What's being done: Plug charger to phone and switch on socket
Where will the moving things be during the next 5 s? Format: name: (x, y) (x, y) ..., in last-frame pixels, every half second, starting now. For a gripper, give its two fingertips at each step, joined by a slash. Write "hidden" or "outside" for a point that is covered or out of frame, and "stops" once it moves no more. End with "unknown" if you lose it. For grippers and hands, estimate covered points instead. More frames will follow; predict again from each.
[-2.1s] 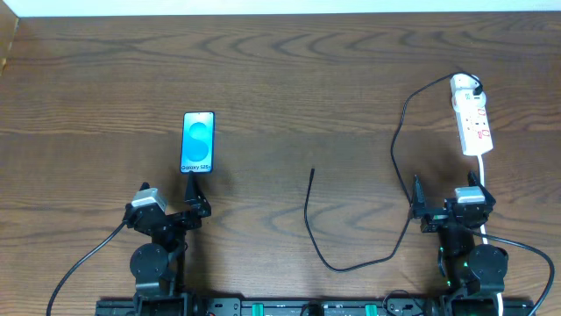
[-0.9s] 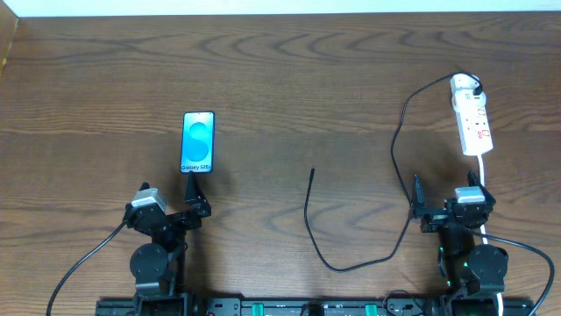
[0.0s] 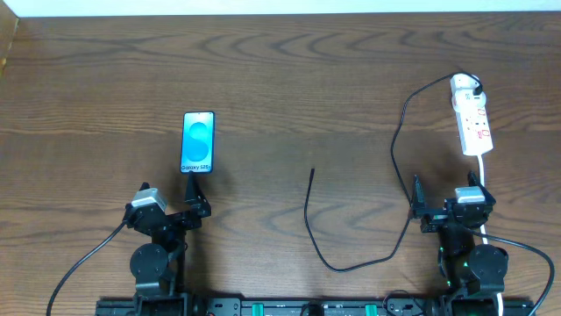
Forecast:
robot's left gripper: (147, 183)/(191, 174) (147, 183)/(191, 174) (147, 183)/(191, 174) (147, 183)/(191, 174) (143, 185)/(189, 176) (136, 166)/(185, 154) (135, 139)/(185, 129) (144, 141)/(191, 132) (147, 139)/(193, 132) (153, 128)/(197, 124) (164, 138)/(204, 135)

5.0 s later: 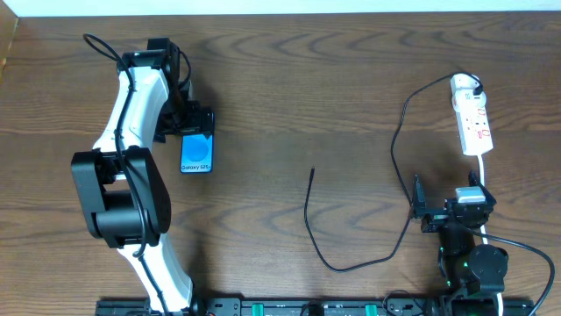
robot's left gripper: (164, 138)/(204, 135) (167, 134)/(206, 132) (170, 139)/(208, 135) (177, 132)/(215, 130) (175, 130)/(213, 128) (178, 136)/(215, 134) (173, 140)/(210, 137) (178, 139)/(215, 137) stops

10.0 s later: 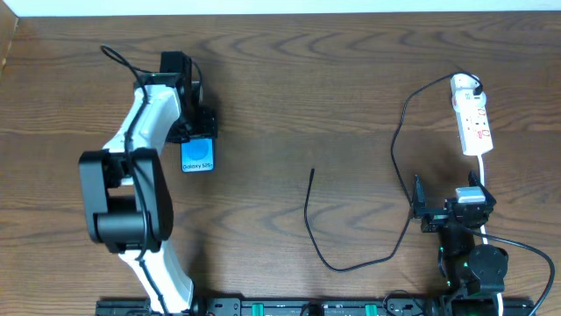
blue-screen smartphone: (197, 140) (197, 134) (198, 141) (199, 149) stops
robot's left gripper: (180, 134)/(208, 133) (180, 130)/(208, 128) (182, 140)/(210, 138) (184, 146)/(211, 145) (185, 149)/(212, 147) (182, 148)/(217, 146) (182, 152)/(217, 149) stops

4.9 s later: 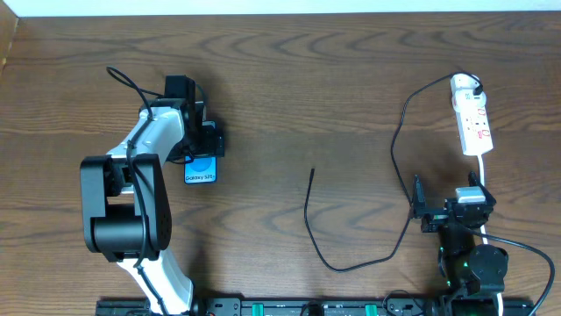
blue-screen smartphone: (200, 153) (200, 153) (199, 153) (199, 153) (199, 153) (198, 150) (220, 139) (245, 128) (263, 124) (269, 123) (269, 123)
robot's left gripper: (180, 153)/(215, 151) (181, 153)/(214, 152) (182, 153)/(212, 152) (184, 153)/(210, 152) (184, 153)/(210, 152) (183, 150)/(210, 148) (189, 142)/(216, 140) (238, 131)/(255, 117) (261, 134)/(266, 105) (267, 134)/(268, 102) (267, 134)/(268, 102)

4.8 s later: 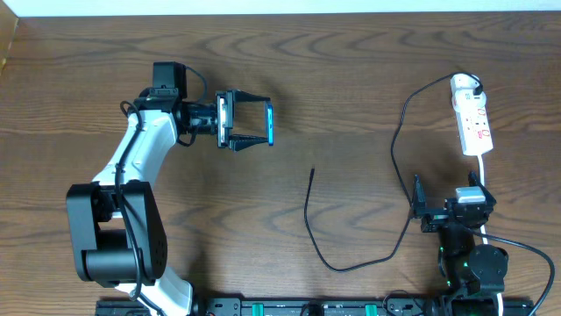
blue-screen smartphone: (269, 123) (269, 123) (269, 123) (269, 123) (269, 123) (269, 123) (269, 123) (269, 123) (268, 123) (258, 127) (247, 132)
robot's left gripper: (267, 134)/(268, 102) (267, 134)/(268, 102) (267, 134)/(268, 102) (267, 134)/(268, 102) (267, 134)/(268, 102) (267, 134)/(268, 102) (267, 134)/(268, 102) (267, 134)/(268, 102) (267, 134)/(267, 102) (262, 135)/(265, 104) (247, 142)/(255, 115)

